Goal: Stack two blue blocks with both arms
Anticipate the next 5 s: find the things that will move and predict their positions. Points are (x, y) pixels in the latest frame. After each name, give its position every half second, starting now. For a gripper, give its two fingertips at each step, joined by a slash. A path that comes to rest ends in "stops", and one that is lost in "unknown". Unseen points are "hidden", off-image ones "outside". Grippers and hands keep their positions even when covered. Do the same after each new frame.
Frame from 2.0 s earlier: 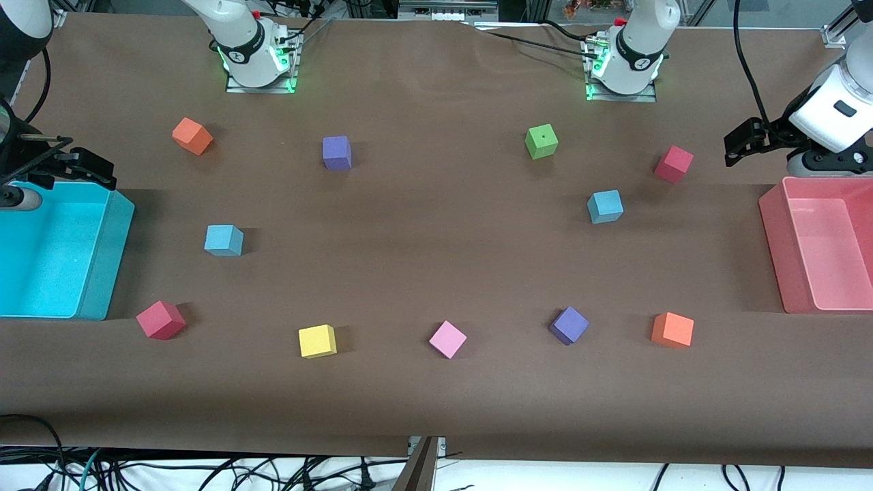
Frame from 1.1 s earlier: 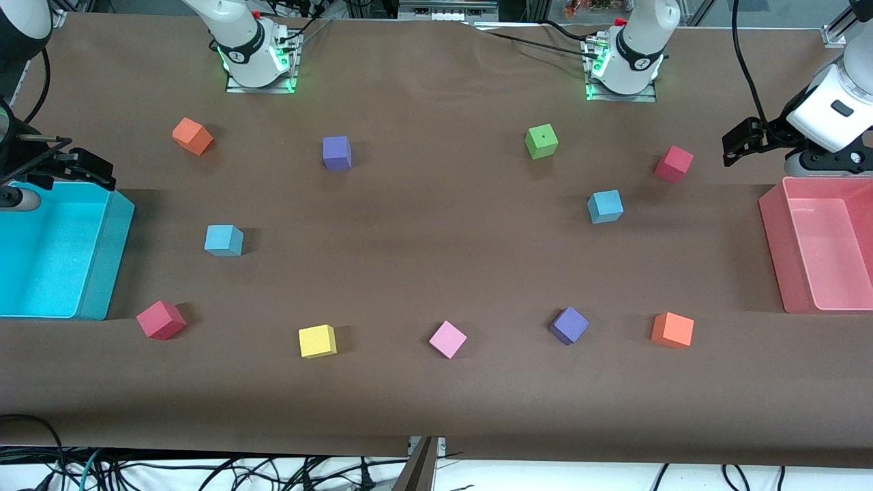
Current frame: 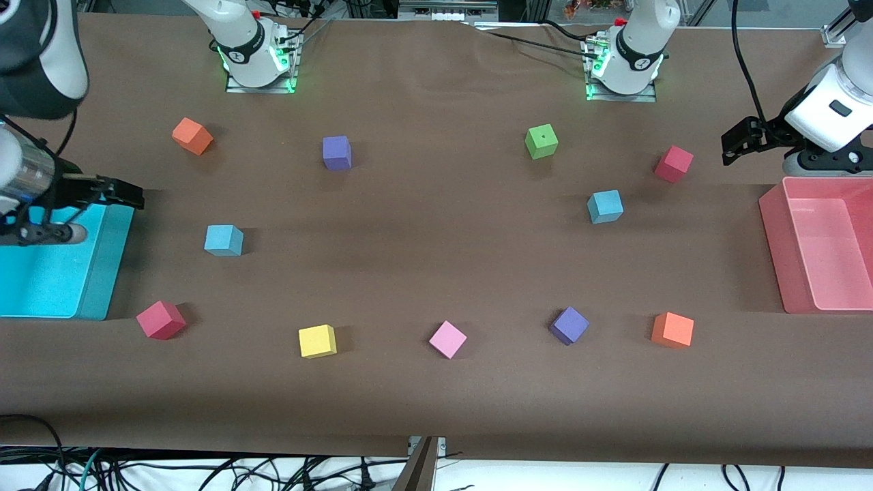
light blue block: (224, 240) (224, 240) (224, 240) (224, 240) (224, 240) (226, 241) (249, 252) (303, 248) (386, 230) (448, 217) (464, 213)
robot's right gripper: (89, 205)/(140, 205) (132, 226)/(178, 224) (168, 242)/(209, 239) (192, 240)/(229, 237) (200, 242)/(235, 239) (211, 243)/(233, 241) (210, 258)/(233, 255) (303, 252)/(326, 252) (393, 230)/(416, 231) (439, 214)/(461, 214) (454, 215)/(474, 213)

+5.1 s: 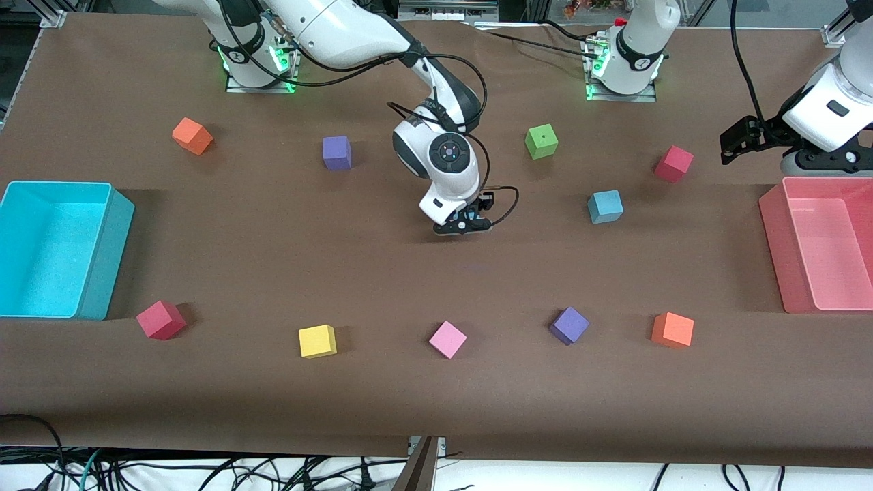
light blue block: (606, 206) (606, 206) (606, 206) (606, 206) (606, 206) (606, 206) (606, 206) (606, 206) (604, 205) (592, 201) (562, 193)
robot's left gripper: (725, 159)/(782, 159) (722, 159)/(780, 160) (706, 157)/(760, 159) (659, 182)/(706, 185) (632, 196)/(673, 193) (602, 198)/(638, 192) (588, 207)/(622, 204) (590, 208)/(617, 207) (592, 208)/(614, 207) (593, 200)/(616, 200) (556, 190)/(580, 189)
robot's right gripper: (455, 214)/(476, 213) (451, 212)/(486, 209) (408, 234)/(443, 213) (396, 258)/(417, 223) (405, 271)/(414, 234) (412, 268)/(414, 231) (429, 254)/(429, 217) (438, 251)/(437, 215) (439, 249)/(439, 215) stops

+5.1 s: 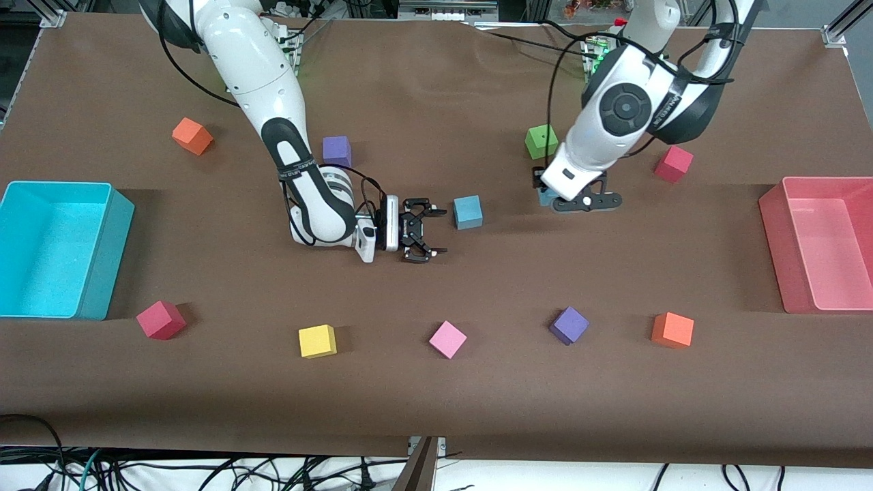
light blue block: (554, 191) (473, 206) hidden hidden hidden hidden (468, 203) stops
robot's left gripper: (541, 188)/(566, 186) (471, 202)/(495, 197) (456, 206)/(479, 202) (459, 208)/(482, 204) (453, 208)/(485, 201) (452, 208)/(488, 199) (477, 197)/(517, 185) (550, 175)/(597, 168) (641, 169)/(693, 173) (703, 149)/(756, 160) (706, 151)/(762, 162)
robot's right gripper: (446, 249)/(446, 214) (449, 247)/(448, 212) (450, 246)/(450, 211) (450, 246)/(450, 211) (450, 246)/(449, 211) (447, 248)/(447, 213) (425, 257)/(423, 221) (396, 257)/(399, 217) (340, 278)/(355, 236) (300, 290)/(330, 253) (123, 308)/(174, 277)

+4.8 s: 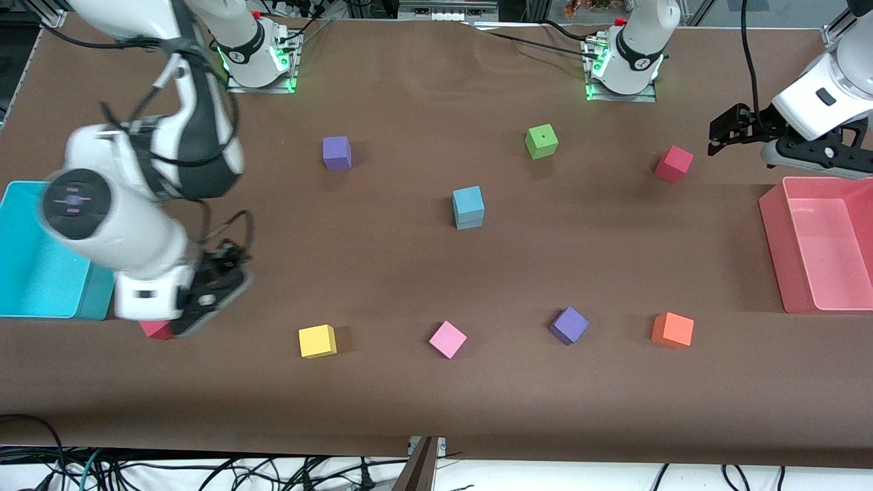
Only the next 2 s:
robot's right gripper: (197, 307)/(239, 274) (46, 277)/(108, 252) (43, 204)/(102, 198) (60, 191)/(114, 190) (62, 192)/(116, 191)

